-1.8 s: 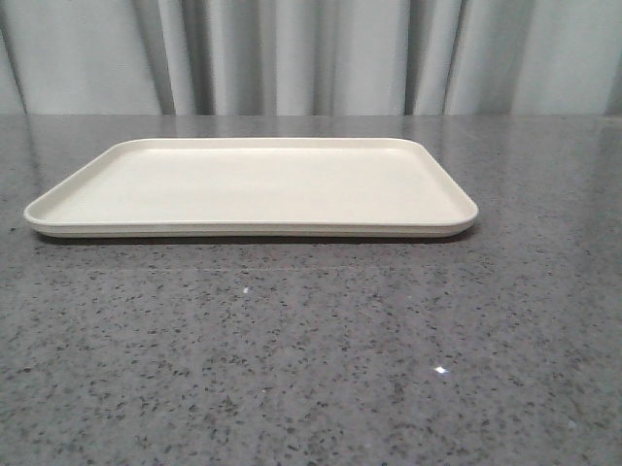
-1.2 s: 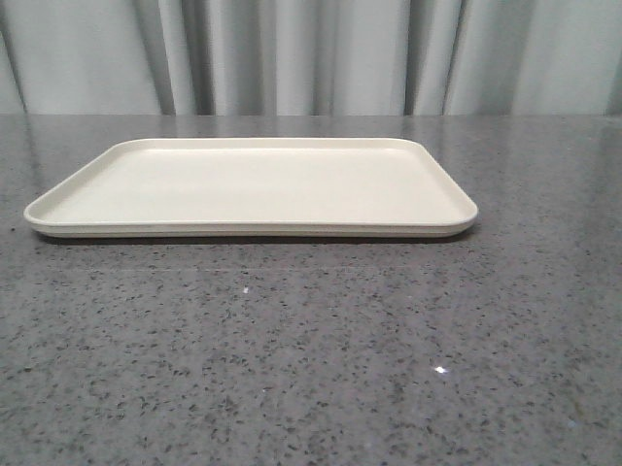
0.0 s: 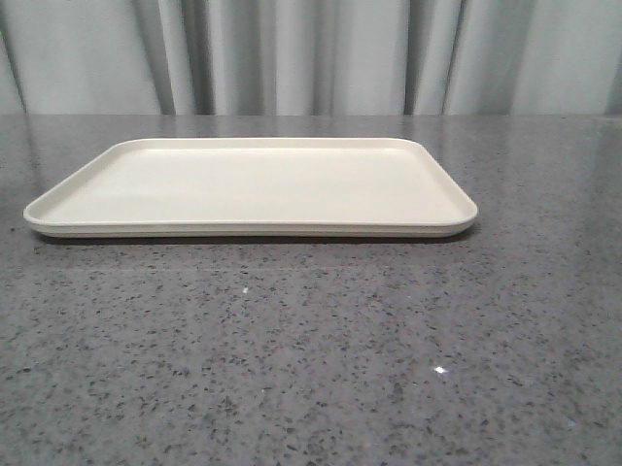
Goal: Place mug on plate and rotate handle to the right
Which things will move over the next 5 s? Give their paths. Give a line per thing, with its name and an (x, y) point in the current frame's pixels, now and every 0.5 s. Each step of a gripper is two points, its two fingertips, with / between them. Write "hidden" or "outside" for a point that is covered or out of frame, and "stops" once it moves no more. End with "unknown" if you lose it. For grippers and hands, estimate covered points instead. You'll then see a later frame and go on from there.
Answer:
white smiley mug with black handle: hidden hidden (194, 25) (234, 101) (238, 127) (238, 127) (238, 127) (239, 134) stops
left gripper: outside outside outside (202, 59)/(185, 56) (207, 85)/(190, 83) (207, 85)/(190, 83) (206, 86)/(189, 84) (213, 84)/(184, 83) (220, 54)/(189, 54) outside outside

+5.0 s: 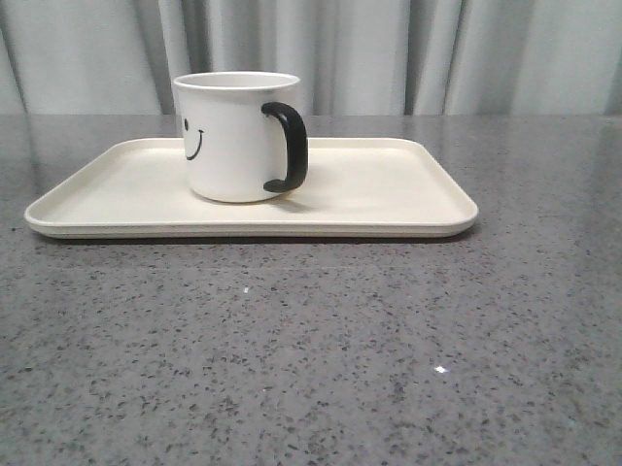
white smiley mug with black handle: (239, 136) (239, 136) (239, 136) (239, 136) (239, 136) (239, 136) (239, 136) (239, 136) (242, 136) (248, 136) (253, 127)
right gripper: outside outside outside outside outside outside outside (264, 57)/(306, 64) (254, 78)/(293, 85) (261, 87)/(288, 92) (267, 86)/(283, 88)

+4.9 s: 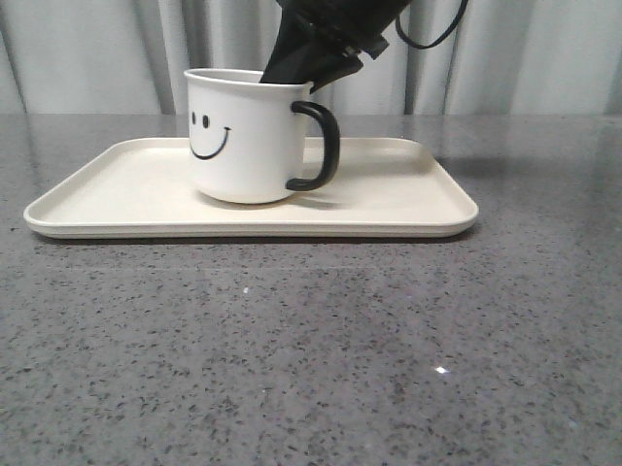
white smiley mug with black handle: (254, 136) (252, 90) (265, 5) (279, 19) (275, 53) (285, 98) (271, 112) (261, 138) (261, 144) stops
right gripper: (267, 95)/(284, 98) (265, 47)/(281, 50) outside outside outside (272, 59)/(285, 58) (257, 73)/(270, 72) (248, 99)/(260, 97) (248, 105)/(260, 103) (248, 105)/(260, 103) (249, 105)/(267, 100)

